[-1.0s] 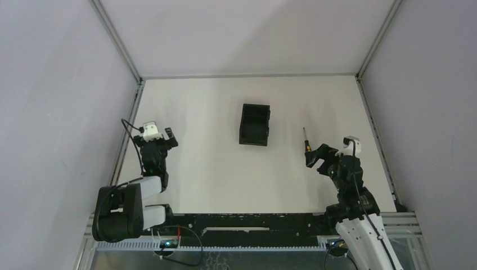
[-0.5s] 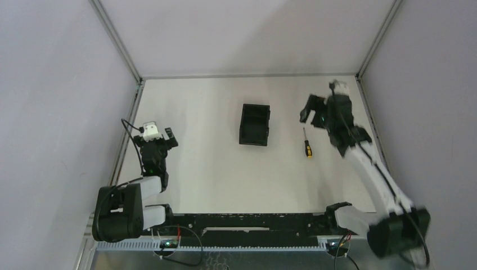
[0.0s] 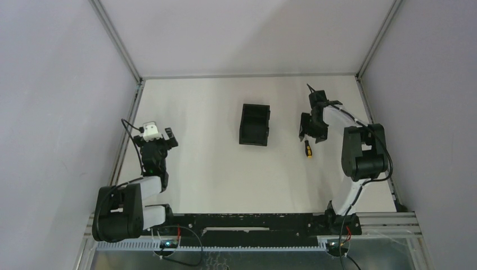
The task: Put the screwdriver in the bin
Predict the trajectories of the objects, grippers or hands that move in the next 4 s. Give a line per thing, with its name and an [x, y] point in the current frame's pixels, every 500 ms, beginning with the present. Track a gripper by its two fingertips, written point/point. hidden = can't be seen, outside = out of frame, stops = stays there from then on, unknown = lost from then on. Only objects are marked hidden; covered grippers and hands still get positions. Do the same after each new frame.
black and yellow screwdriver: [307, 145] [307, 140] [306, 122] [271, 118] [251, 122] [255, 128] stops
right gripper: [301, 140]/[316, 142] [306, 142]/[310, 142] [303, 123]/[307, 124] [269, 118]/[273, 118] [248, 121]/[253, 120] [252, 126]/[258, 124] [253, 119]/[267, 117] [285, 140]/[298, 141] [292, 158]/[305, 161]

